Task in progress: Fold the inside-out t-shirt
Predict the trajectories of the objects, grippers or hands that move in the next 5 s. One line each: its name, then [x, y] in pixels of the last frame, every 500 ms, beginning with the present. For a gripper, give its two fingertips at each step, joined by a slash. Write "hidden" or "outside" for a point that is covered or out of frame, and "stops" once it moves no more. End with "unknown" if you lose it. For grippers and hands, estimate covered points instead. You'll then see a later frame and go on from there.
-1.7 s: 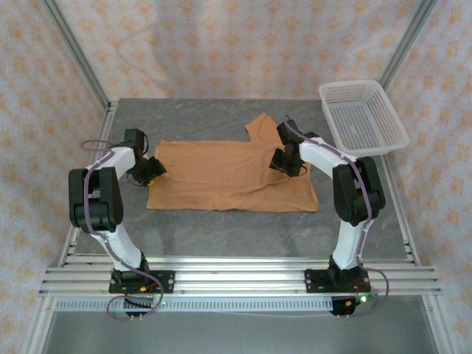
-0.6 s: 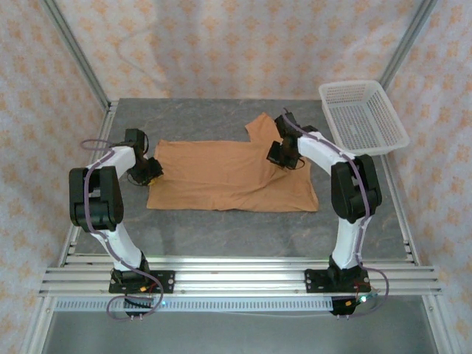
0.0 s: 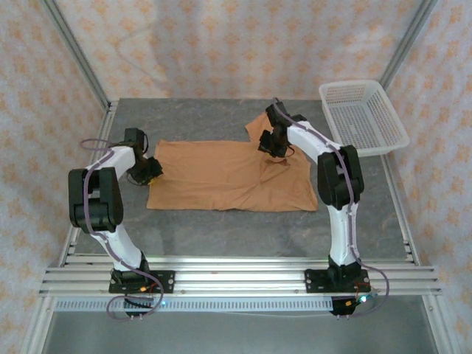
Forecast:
orange-brown t-shirt: [237, 172] [237, 172] [237, 172] [237, 172] [237, 172] [237, 172] [237, 172] [238, 167] [237, 160] [235, 164] [235, 168]
robot's left gripper: [153, 179]/[159, 176] [168, 173]/[174, 169] [169, 174]/[175, 171] [168, 172]/[176, 167] [165, 136]/[174, 131] [158, 141]/[168, 136] [162, 142]/[167, 140] [165, 140]/[165, 140] [161, 129]/[161, 129] [161, 144]/[162, 144] [157, 152]/[157, 152]
robot's right gripper: [262, 151]/[266, 153] [271, 158]/[282, 162] [275, 169]/[279, 170] [269, 158]/[270, 159] [265, 111]/[276, 116] [260, 111]/[270, 118] [263, 116]/[263, 116] [267, 110]/[267, 110] [269, 87]/[269, 87] [275, 118]/[275, 118] [297, 137]/[297, 137]

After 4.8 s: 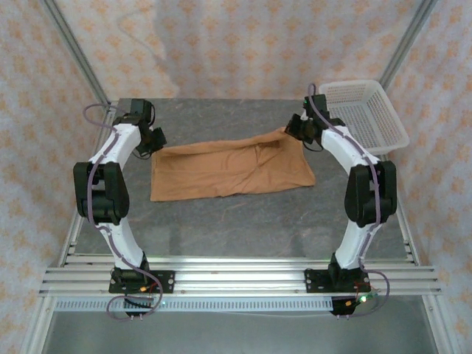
orange-brown t-shirt: [235, 168] [235, 169] [235, 169] [235, 170] [235, 170] [235, 170] [235, 170] [235, 171] [237, 174] [239, 178] [240, 180]
robot's left gripper: [157, 148]/[158, 148] [154, 152]/[155, 152] [155, 159]/[156, 159] [148, 162]/[158, 158] [161, 166]/[171, 162] [164, 167]/[173, 163] [167, 167]/[176, 164] [169, 167]/[177, 164] [182, 159]/[190, 157] [173, 166]/[181, 163] [170, 169]/[177, 165]
robot's right gripper: [290, 130]/[290, 130] [300, 143]/[300, 143] [304, 154]/[304, 154] [302, 158]/[309, 163] [274, 151]/[285, 154] [279, 154]/[279, 154] [274, 166]/[274, 166] [270, 164]/[280, 166] [269, 159]/[278, 162] [285, 182]/[295, 185] [296, 198]/[305, 201]

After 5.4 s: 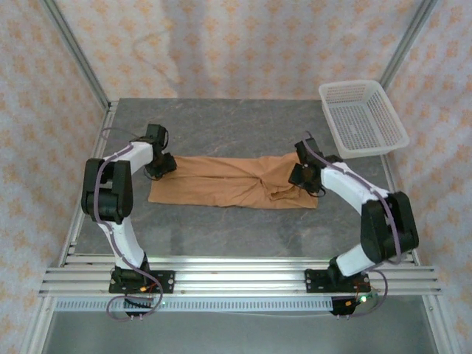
orange-brown t-shirt: [235, 181] [235, 181] [235, 181] [235, 181] [236, 181] [236, 182] [236, 182] [237, 182] [246, 183] [251, 183] [236, 182]
robot's left gripper: [164, 173]/[171, 170] [163, 173]/[170, 170] [163, 174]/[170, 171] [164, 172]/[170, 169] [171, 174]/[177, 170] [171, 172]/[178, 167] [168, 169]/[176, 164] [168, 168]/[175, 164] [190, 172]/[197, 168] [176, 156]/[182, 151] [169, 156]/[174, 151]
robot's right gripper: [296, 180]/[306, 184] [297, 186]/[297, 186] [297, 198]/[297, 198] [293, 184]/[299, 187] [284, 178]/[288, 182] [289, 166]/[308, 174] [291, 174]/[311, 178] [294, 175]/[297, 176] [315, 180]/[315, 180] [309, 166]/[309, 166] [280, 155]/[280, 155]

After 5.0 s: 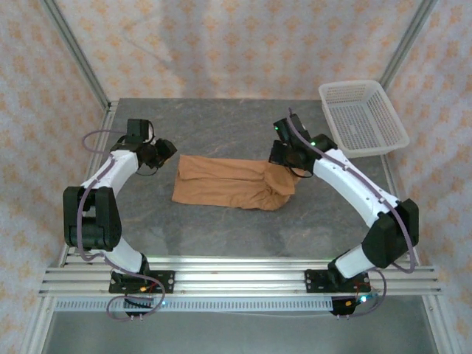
orange-brown t-shirt: [236, 182] [221, 182] [219, 182] stops
robot's left gripper: [169, 156]/[174, 151] [157, 160]/[162, 154] [155, 162]/[159, 156] [155, 162]/[159, 156] [155, 164]/[160, 158] [163, 165]/[168, 160] [222, 164]/[229, 161] [240, 175]/[247, 171] [182, 186]/[188, 180] [207, 169]/[219, 164] [219, 177]/[229, 176]
robot's right gripper: [281, 156]/[281, 156] [242, 156]/[242, 156] [225, 155]/[225, 155] [217, 155]/[217, 155] [201, 158]/[211, 159] [225, 152]/[237, 153] [254, 179]/[254, 179] [254, 190]/[254, 190] [254, 190]/[254, 190] [256, 183]/[256, 183] [260, 176]/[267, 179]

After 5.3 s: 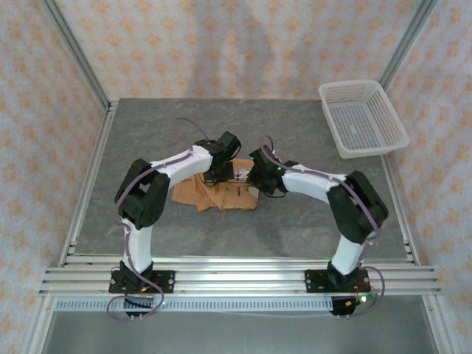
orange-brown t-shirt: [216, 182] [213, 184] [212, 185] [218, 185] [226, 183] [230, 181] [229, 182] [229, 185] [231, 187] stops
robot's left gripper: [221, 178]/[221, 178] [193, 197]/[194, 197] [177, 190]/[187, 185] [200, 178]/[207, 176] [219, 156]/[227, 154] [222, 190]/[228, 188] [224, 212]/[231, 211] [224, 194]/[231, 192] [218, 170]/[223, 168] [208, 150]/[219, 146] [194, 164]/[204, 159]
robot's right gripper: [252, 180]/[257, 182] [249, 182]/[251, 183] [244, 180]/[249, 183] [241, 179]/[243, 180] [254, 188]/[258, 190] [242, 158]/[245, 160] [244, 158]/[247, 160] [251, 170]/[258, 174] [259, 207]/[260, 208] [252, 169]/[265, 174] [247, 159]/[260, 160]

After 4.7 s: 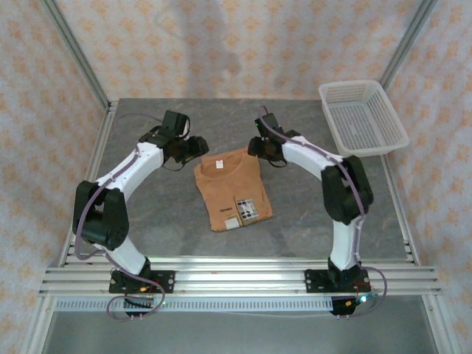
orange-brown t-shirt: [232, 190] [232, 190] [233, 190] [234, 190] [235, 188] [239, 172] [244, 130] [234, 171] [228, 181] stops
robot's left gripper: [196, 154]/[206, 150] [193, 167]/[203, 162] [192, 175]/[202, 170] [198, 171]/[206, 167] [211, 163]/[211, 163] [219, 154]/[219, 154] [217, 95]/[217, 95] [227, 178]/[227, 178] [212, 177]/[212, 177] [201, 181]/[201, 181] [194, 165]/[204, 162]
robot's right gripper: [253, 150]/[266, 153] [242, 162]/[252, 163] [246, 162]/[248, 163] [246, 163]/[248, 163] [247, 162]/[248, 162] [252, 152]/[252, 153] [251, 83]/[252, 84] [258, 181]/[258, 181] [250, 167]/[250, 167] [243, 162]/[243, 162] [245, 154]/[254, 158]

